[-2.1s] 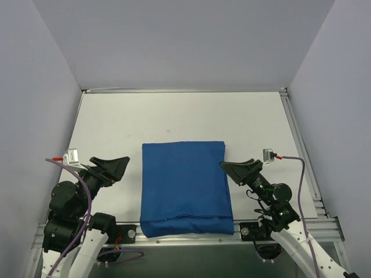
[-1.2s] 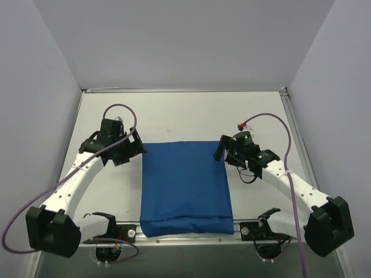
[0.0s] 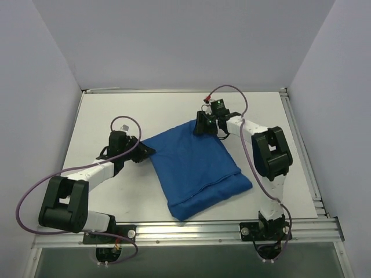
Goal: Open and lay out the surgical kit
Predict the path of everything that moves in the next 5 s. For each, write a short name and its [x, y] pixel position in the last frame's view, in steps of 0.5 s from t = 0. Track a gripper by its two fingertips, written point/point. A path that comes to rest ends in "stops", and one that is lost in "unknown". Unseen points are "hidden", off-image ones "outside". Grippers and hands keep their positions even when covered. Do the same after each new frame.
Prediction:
blue surgical drape: [196, 169] [200, 154] [200, 154] [200, 154] [200, 154] [198, 153] [181, 151] [164, 149] [149, 148] [143, 153] [137, 158]
left gripper: [156, 152]/[154, 150] [159, 162]/[140, 145] [202, 158]/[195, 136] [227, 162]/[237, 141] [229, 163]/[238, 145] [221, 158]/[225, 149] [180, 141]/[180, 125] [139, 123]/[134, 102] [105, 109]/[97, 84] [109, 118]/[100, 94] [113, 127]/[103, 104]
right gripper: [195, 134]/[198, 135] [195, 108]/[208, 108] [244, 131]/[255, 138] [246, 150]/[256, 161] [248, 150]/[254, 162] [241, 151]/[248, 160] [227, 144]/[237, 150] [214, 136]/[225, 140] [201, 132]/[214, 134] [189, 143]/[203, 143] [178, 153]/[191, 152]

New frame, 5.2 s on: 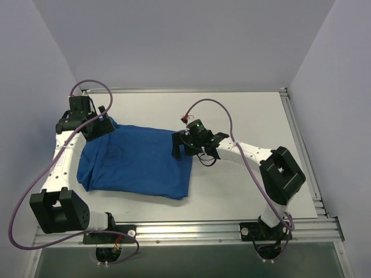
blue surgical drape: [135, 160] [140, 155] [146, 147] [145, 144] [145, 144] [145, 144] [145, 144] [145, 144] [144, 144] [144, 144] [157, 142]
left gripper: [114, 130]/[104, 107] [115, 130]/[105, 108] [119, 130]/[106, 123] [121, 130]/[105, 144] [118, 134]/[103, 150] [117, 140]/[103, 157] [118, 144]/[105, 160] [119, 146]/[107, 163] [117, 140]/[107, 156] [117, 143]/[113, 147] [117, 143]/[115, 145]
right gripper: [174, 157]/[188, 155] [185, 145]/[192, 145] [201, 128]/[207, 129] [203, 122]/[213, 122] [162, 130]/[177, 142] [131, 153]/[149, 169] [128, 161]/[145, 174] [132, 159]/[145, 169] [143, 152]/[148, 156] [181, 127]/[184, 128] [207, 125]/[210, 126]

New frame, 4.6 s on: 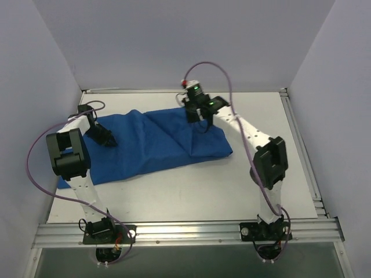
blue surgical drape: [144, 144] [160, 142] [176, 139] [183, 137] stops
left gripper: [117, 144]/[115, 146] [117, 143]/[115, 145] [116, 143]/[114, 145] [117, 140]/[114, 142] [118, 129]/[113, 134] [126, 124]/[119, 131] [132, 126]/[124, 133] [133, 127]/[126, 134] [133, 127]/[126, 133] [134, 127]/[126, 133] [128, 124]/[120, 131]
right gripper: [190, 122]/[192, 122] [211, 126]/[214, 127] [233, 130]/[236, 132] [242, 132]/[245, 134] [246, 113]/[252, 118] [247, 98]/[254, 104] [245, 100]/[251, 106] [244, 99]/[250, 103] [248, 100]/[251, 103] [250, 100]/[252, 101] [254, 96]/[255, 98]

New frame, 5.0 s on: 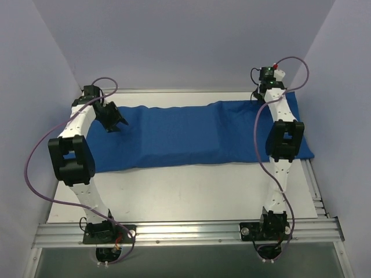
blue surgical drape: [185, 136] [183, 136] [188, 142] [188, 142] [188, 142] [188, 143] [189, 143] [189, 143] [189, 144] [189, 147] [188, 149]
left gripper: [128, 124]/[120, 131] [126, 127]/[117, 137] [121, 130]/[110, 141] [130, 122]/[119, 132] [139, 114]/[127, 124] [146, 108]/[134, 118] [136, 125]/[128, 132] [126, 142]/[121, 146] [119, 150]/[116, 152] [118, 135]/[115, 137] [117, 121]/[114, 123]
right gripper: [254, 96]/[256, 98] [261, 139]/[264, 142] [254, 151]/[269, 162] [247, 142]/[262, 153] [240, 133]/[254, 142] [234, 125]/[246, 133] [231, 126]/[242, 133] [228, 126]/[239, 133] [227, 126]/[236, 131] [230, 123]/[236, 126] [233, 120]/[236, 122]

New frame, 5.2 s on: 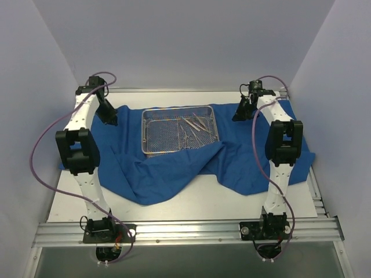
left gripper: [117, 124]/[115, 125] [118, 132]/[115, 133] [117, 130]/[115, 132] [113, 125]/[111, 126] [110, 120]/[107, 122] [115, 110]/[111, 114] [127, 123]/[122, 126] [129, 127]/[125, 129] [131, 122]/[127, 125] [130, 112]/[125, 116] [118, 105]/[111, 112]
right gripper: [232, 120]/[235, 121] [232, 124]/[234, 125] [234, 120]/[237, 121] [239, 109]/[241, 111] [248, 106]/[250, 108] [253, 105]/[256, 107] [240, 124]/[246, 126] [238, 125]/[245, 128] [239, 122]/[246, 125] stops

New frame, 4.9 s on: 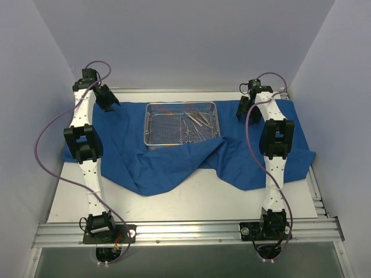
blue surgical drape: [189, 144] [189, 144] [189, 144] [189, 144] [189, 144] [189, 144] [189, 143] [188, 137] [188, 134] stops
wire mesh tray with surgical instruments: [182, 125] [182, 125] [182, 125] [182, 125] [182, 125] [182, 125] [182, 124] [182, 120] [182, 117] stops
left gripper: [120, 104]/[114, 111] [114, 116]/[106, 122] [120, 132]/[112, 136] [118, 136]/[110, 139] [118, 134]/[112, 136] [124, 123]/[122, 125] [136, 130]/[134, 131] [138, 120]/[136, 122] [140, 112]/[138, 114] [139, 112]/[138, 113] [138, 113]/[135, 116]
right gripper: [238, 119]/[248, 123] [234, 119]/[246, 123] [228, 118]/[243, 121] [228, 122]/[243, 125] [230, 123]/[243, 126] [235, 126]/[241, 129] [230, 129]/[233, 129] [225, 119]/[228, 120] [227, 110]/[230, 112] [237, 107]/[240, 109] [248, 116]/[251, 118]

